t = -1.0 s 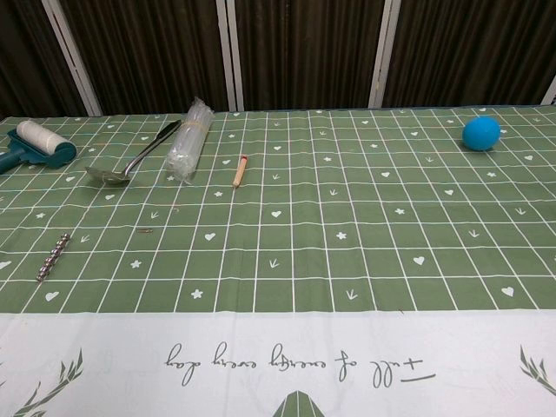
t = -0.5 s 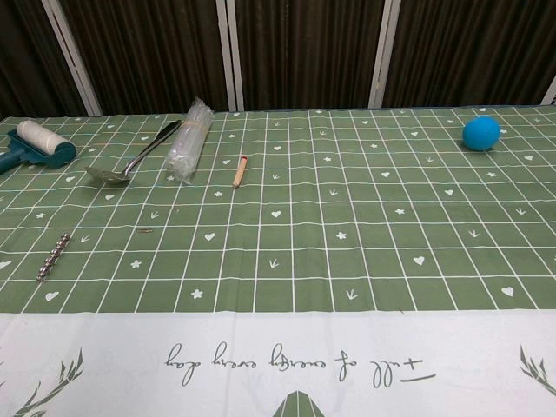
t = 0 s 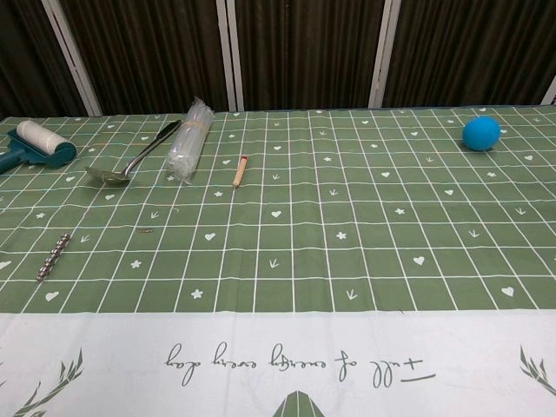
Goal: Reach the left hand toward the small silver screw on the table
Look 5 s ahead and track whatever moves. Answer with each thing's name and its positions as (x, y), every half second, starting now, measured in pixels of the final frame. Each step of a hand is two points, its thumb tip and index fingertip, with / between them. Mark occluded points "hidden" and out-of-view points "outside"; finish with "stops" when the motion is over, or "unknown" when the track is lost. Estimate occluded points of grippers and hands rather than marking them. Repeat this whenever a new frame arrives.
silver magnetic bead chain: (53, 257) (53, 257) (53, 257) (53, 257) (53, 257) (53, 257) (54, 257) (56, 256) (53, 251) (66, 233) (70, 215)
left robot hand: outside outside outside (0, 263)/(23, 248) (21, 274)/(48, 262) (25, 277)/(47, 266) (35, 279)/(56, 268) (43, 281)/(50, 275) (43, 274)/(47, 268) (43, 239)/(50, 235) (43, 215)/(50, 212)

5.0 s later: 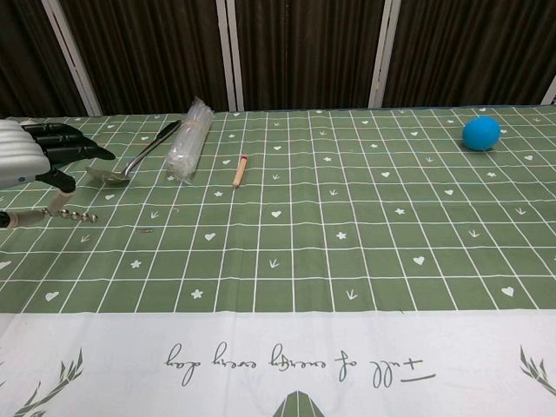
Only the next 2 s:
silver magnetic bead chain: (70, 215) (111, 197) (117, 208) (108, 217) (106, 219)
left robot hand: (43, 215)/(50, 212) (86, 196)/(92, 191) (93, 208)/(99, 202) (84, 217)/(91, 211) (84, 219)/(90, 212)

